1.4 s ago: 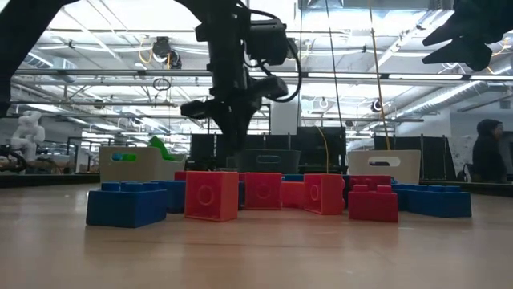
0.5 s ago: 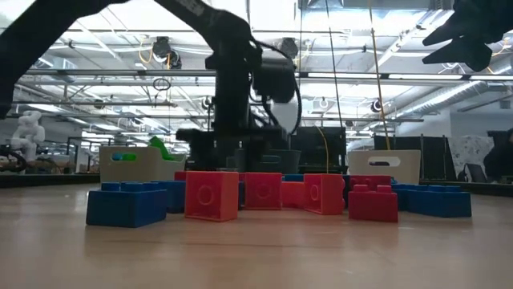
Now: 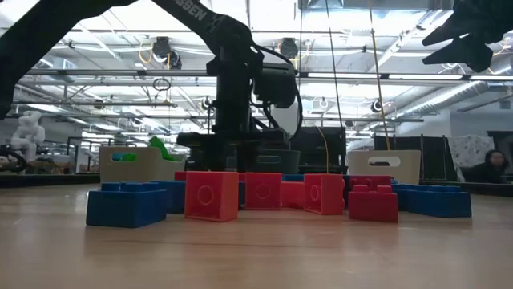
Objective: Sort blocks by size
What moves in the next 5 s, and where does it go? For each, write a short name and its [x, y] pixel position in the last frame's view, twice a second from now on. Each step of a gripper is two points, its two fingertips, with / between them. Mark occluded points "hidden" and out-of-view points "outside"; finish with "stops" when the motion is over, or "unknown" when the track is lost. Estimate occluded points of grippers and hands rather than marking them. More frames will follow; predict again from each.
robot's left gripper: [223, 195]/[238, 195] [284, 137]/[298, 131] [267, 140]/[278, 136] [256, 143]/[278, 135] [279, 124]/[267, 115] [307, 135]/[294, 133] [319, 150]/[302, 154] [312, 176]/[294, 182] [305, 186]/[293, 191] [303, 179]/[298, 181] [282, 121]/[288, 121]

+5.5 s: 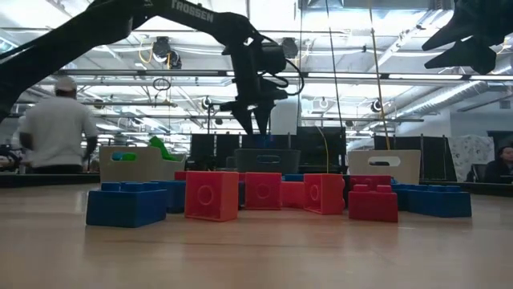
red block: hidden hidden hidden hidden hidden hidden [264, 149] [264, 132] hidden hidden hidden
robot's left gripper: [252, 138]/[264, 137] [240, 131]/[241, 127] [278, 120]/[259, 112] [264, 159]/[240, 157] [251, 185]/[225, 184] [258, 190]/[239, 193] [257, 166]/[251, 166] [267, 129]/[274, 128] [259, 135]/[273, 134] [314, 112]/[322, 103] [310, 119]/[334, 107]

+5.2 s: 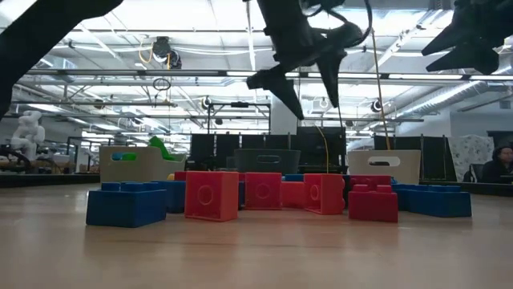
blue block: [336, 189] [336, 189] [336, 189] hidden [316, 150] [280, 130] hidden hidden hidden hidden hidden
robot's left gripper: [304, 121]/[338, 109] [313, 146]/[357, 135] [312, 184]/[357, 178] [323, 187]/[344, 184] [320, 133]/[337, 128] [270, 119]/[282, 118] [287, 121]/[311, 115] [375, 82]/[381, 77] [400, 110]/[397, 114] [396, 147]/[388, 157] [386, 186]/[373, 199]

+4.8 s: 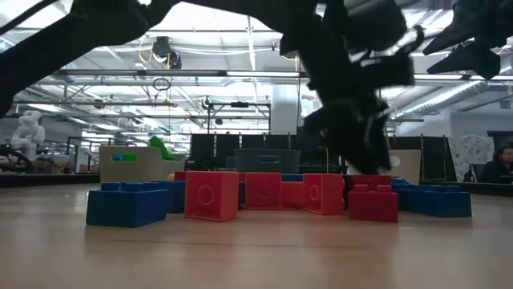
blue block: [387, 192] [387, 192] [366, 164] [296, 128] hidden hidden hidden hidden hidden hidden hidden
robot's left gripper: [388, 171]/[376, 182] [383, 193]/[373, 203] [355, 167]/[360, 169] [275, 117]/[284, 118] [261, 135]/[275, 137] [288, 114]/[280, 111] [329, 119]/[315, 117] [329, 151]/[311, 152] [312, 156]/[292, 152] [283, 128]/[261, 116] [208, 97]/[194, 87]

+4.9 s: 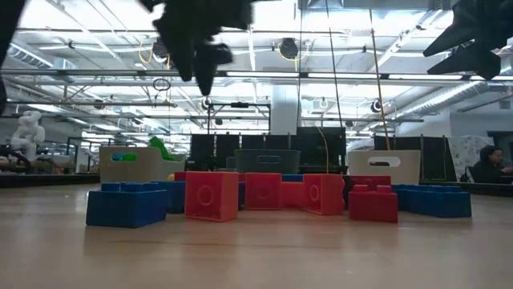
blue block: [295, 186] [295, 186] [295, 186] [295, 186] [295, 186] hidden [311, 94] hidden hidden hidden hidden
robot's left gripper: [206, 96]/[188, 83] [281, 113]/[271, 108] [300, 158]/[281, 162] [305, 169]/[282, 178] [312, 178]/[292, 187] [315, 185]/[305, 191] [302, 97]/[311, 97] [256, 129]/[271, 130] [261, 130]/[262, 126] [213, 156]/[202, 157] [190, 194]/[175, 202]

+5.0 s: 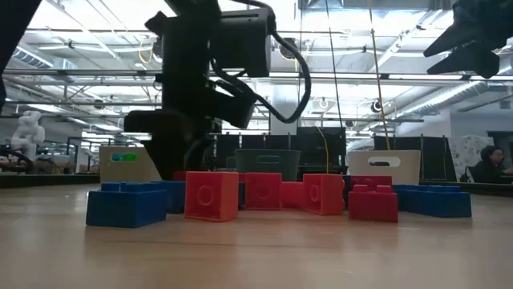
yellow block: hidden [216, 163] [265, 113] hidden hidden hidden hidden hidden hidden hidden hidden
red block: [248, 187] [248, 187] [248, 187] [248, 187] [248, 187] [248, 187] [248, 187] hidden hidden [269, 188] [270, 188]
robot's left gripper: [191, 192]/[176, 201] [223, 169]/[220, 171] [263, 119]/[271, 119] [261, 124]/[274, 122] [272, 106]/[278, 97] [258, 128]/[240, 127] [260, 152]/[237, 155] [256, 162]/[229, 166] [266, 173]/[241, 181] [268, 174]/[251, 181] [277, 167]/[269, 166]

